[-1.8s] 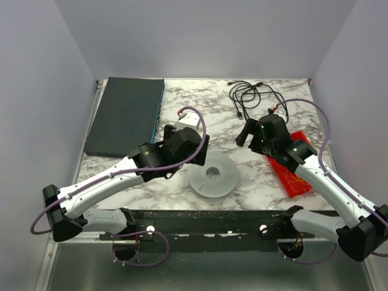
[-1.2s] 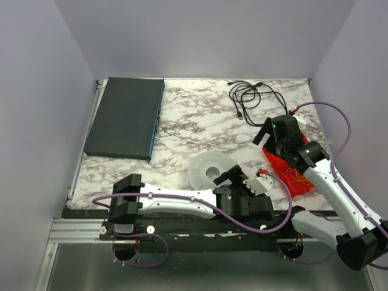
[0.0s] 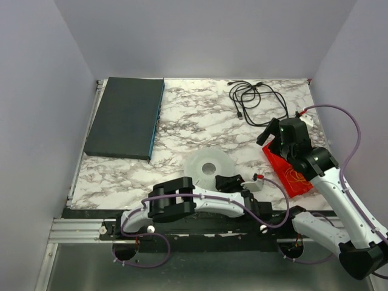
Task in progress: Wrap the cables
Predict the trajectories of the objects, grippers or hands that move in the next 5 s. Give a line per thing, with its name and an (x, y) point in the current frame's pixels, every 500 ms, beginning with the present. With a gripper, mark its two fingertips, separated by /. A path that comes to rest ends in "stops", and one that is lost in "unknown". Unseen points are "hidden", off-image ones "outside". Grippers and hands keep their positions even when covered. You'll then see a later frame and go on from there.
grey plastic spool: (209, 171) (205, 159) stops
thin yellow wire: (304, 173) (304, 173) (304, 173) (304, 173) (304, 173) (304, 173) (304, 173) (304, 173) (308, 165) (307, 134) (281, 114)
robot's left gripper: (217, 177)/(221, 181) (207, 160)/(207, 160) (195, 147)/(195, 147) (196, 151)/(198, 151) (194, 150)/(208, 150) (195, 148)/(211, 149) (194, 145)/(210, 146) (192, 143)/(208, 144) (191, 144)/(207, 144) (192, 138)/(207, 139) (191, 127)/(208, 128)
robot's right gripper: (260, 137)/(279, 148) (261, 131)/(281, 142) (260, 128)/(280, 139) (260, 130)/(280, 140) (264, 135)/(284, 147) (289, 151)/(299, 160) (305, 151)/(311, 159) (301, 155)/(306, 162) (309, 152)/(309, 152) (324, 107)/(324, 107) (292, 85)/(292, 85)

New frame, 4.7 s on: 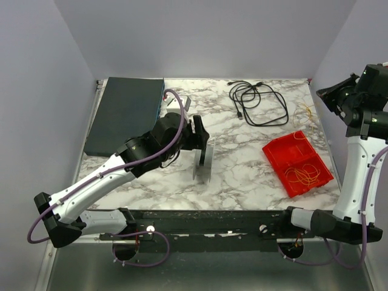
thin yellow wire: (304, 116) (265, 113) (245, 113) (242, 115) (238, 116) (236, 107) (234, 109) (234, 111) (234, 115) (232, 115) (227, 112)
robot's left gripper: (191, 134)/(208, 134) (196, 125)/(210, 127) (211, 122)/(223, 126) (230, 106)/(242, 112) (234, 98)/(243, 101) (237, 92)/(237, 92) (238, 85)/(238, 85) (239, 90)/(239, 90) (241, 91)/(241, 91) (233, 100)/(233, 100) (224, 104)/(224, 104)
robot's right gripper: (318, 93)/(318, 93) (275, 85)/(275, 85) (252, 91)/(252, 91) (245, 94)/(245, 94) (244, 94)/(244, 94) (250, 101)/(261, 108) (255, 100)/(267, 105) (248, 98)/(257, 102) (232, 102)/(237, 104) (241, 94)/(246, 97) (257, 90)/(257, 90)

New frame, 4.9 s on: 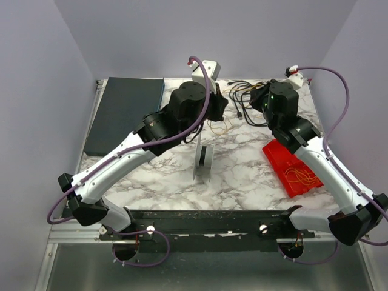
thin yellow wire: (228, 113) (223, 110) (232, 103) (241, 95) (250, 87) (249, 100) (250, 97) (249, 97) (247, 98) (242, 96) (241, 98)
robot's left gripper: (227, 101)/(227, 101) (204, 109)/(204, 109) (185, 100)/(188, 100) (188, 105)/(193, 104) (211, 105)/(221, 108) (230, 109)/(240, 114) (235, 116)/(242, 122) (232, 121)/(237, 128) (221, 118)/(228, 126) (213, 121)/(220, 129) (215, 114)/(224, 125)
robot's right gripper: (254, 91)/(254, 91) (263, 85)/(263, 85) (275, 77)/(275, 77) (277, 71)/(277, 71) (264, 58)/(264, 58) (257, 53)/(257, 53) (257, 53)/(257, 53) (256, 50)/(256, 50) (253, 52)/(253, 52) (251, 53)/(251, 53) (247, 55)/(247, 55)

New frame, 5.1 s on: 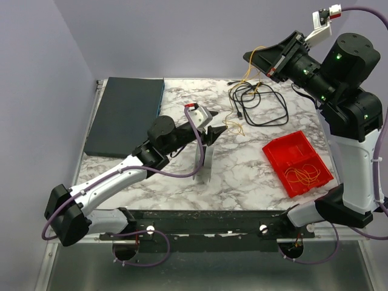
thin yellow wire: (241, 98) (238, 92) (234, 109) (229, 118) (229, 134) (228, 146) (230, 154) (228, 156) stops
robot's left gripper: (219, 114)/(228, 126) (232, 120)/(233, 122) (208, 133)/(208, 133) (195, 121)/(195, 121) (225, 123)/(225, 123) (232, 125)/(232, 125) (232, 127)/(232, 127) (229, 126)/(229, 126) (227, 132)/(227, 132) (223, 130)/(223, 130) (219, 131)/(219, 131)
robot's right gripper: (246, 55)/(246, 55) (245, 58)/(245, 58) (290, 85)/(290, 85) (278, 110)/(281, 112) (263, 123)/(277, 131) (257, 123)/(268, 125) (242, 128)/(251, 126) (229, 125)/(238, 122) (227, 119)/(235, 117) (225, 120)/(232, 118) (229, 121)/(236, 119)

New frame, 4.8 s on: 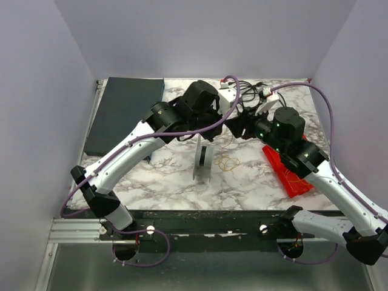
thin yellow wire: (226, 155) (226, 154) (225, 153) (223, 154) (221, 158) (220, 162) (219, 164) (219, 166) (219, 163) stops
robot's left gripper: (221, 132)/(221, 132) (218, 130)/(218, 130) (218, 129)/(218, 129) (204, 142)/(211, 146) (192, 144)/(201, 148) (189, 154)/(203, 157) (192, 157)/(204, 157) (193, 160)/(202, 160) (191, 164)/(195, 164) (187, 161)/(198, 161) (188, 149)/(199, 150)
robot's right gripper: (226, 120)/(233, 118) (226, 127)/(233, 124) (222, 133)/(227, 131) (225, 128)/(225, 128) (217, 140)/(217, 140) (213, 151)/(213, 151) (216, 153)/(216, 153) (218, 155)/(218, 155) (217, 152)/(217, 152) (216, 150)/(216, 150) (211, 140)/(211, 140)

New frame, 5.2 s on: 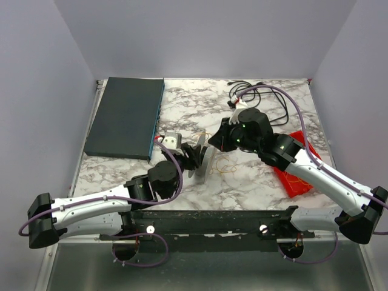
thin yellow wire: (219, 159) (220, 157) (221, 156) (221, 155) (221, 155) (221, 156) (220, 156) (226, 157) (224, 154) (224, 155) (224, 166)
robot's left gripper: (189, 143)/(199, 145) (209, 144)/(209, 144) (226, 156)/(226, 156) (228, 161)/(232, 168) (217, 159)/(220, 166) (199, 157)/(211, 165) (208, 152)/(208, 152) (209, 144)/(221, 154) (216, 142)/(227, 151) (221, 140)/(221, 140) (210, 157)/(210, 157)
robot's right gripper: (210, 140)/(210, 140) (217, 129)/(217, 129) (222, 132)/(222, 132) (223, 131)/(223, 131) (222, 128)/(222, 128) (214, 130)/(214, 130) (221, 130)/(221, 130) (240, 135)/(240, 135) (229, 131)/(229, 131) (237, 137)/(239, 137) (232, 153)/(245, 151)

